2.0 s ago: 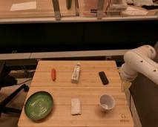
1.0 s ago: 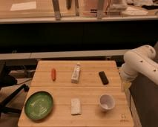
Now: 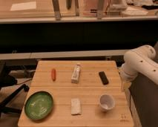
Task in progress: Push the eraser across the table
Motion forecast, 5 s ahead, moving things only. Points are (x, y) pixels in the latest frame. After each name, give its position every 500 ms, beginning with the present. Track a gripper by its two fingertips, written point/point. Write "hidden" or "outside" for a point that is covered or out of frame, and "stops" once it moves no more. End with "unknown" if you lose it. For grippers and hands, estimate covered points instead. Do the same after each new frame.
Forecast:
robot's right gripper: (122, 92)/(118, 74) (119, 87)/(115, 71) (117, 86)/(113, 70) (115, 86)/(111, 71) (115, 87)/(111, 71) (114, 87)/(110, 72) (114, 88)/(110, 73) (114, 88)/(110, 73) (113, 88)/(109, 74) (111, 85)/(109, 78) (107, 83)/(107, 82)

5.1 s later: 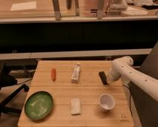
black eraser: (104, 78) (103, 78) (102, 78) (99, 78) stops
robot's right gripper: (107, 83)/(107, 82) (102, 84)/(102, 83) (100, 84)/(99, 83) (97, 84)/(97, 83) (95, 83)/(94, 82) (94, 82)/(93, 81) (94, 81)/(94, 80) (94, 81)/(94, 80) (95, 81)/(95, 80) stops

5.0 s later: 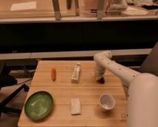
black eraser: (100, 77) (101, 77) (101, 77) (101, 77) (101, 77) (102, 77) (102, 77) stops
robot's right gripper: (96, 81)/(95, 80) (96, 81)/(96, 80) (97, 81)/(96, 80) (97, 81)/(97, 80) (97, 81)/(97, 80) (98, 81)/(97, 80) (98, 81)/(98, 80) (98, 81)/(98, 80) stops

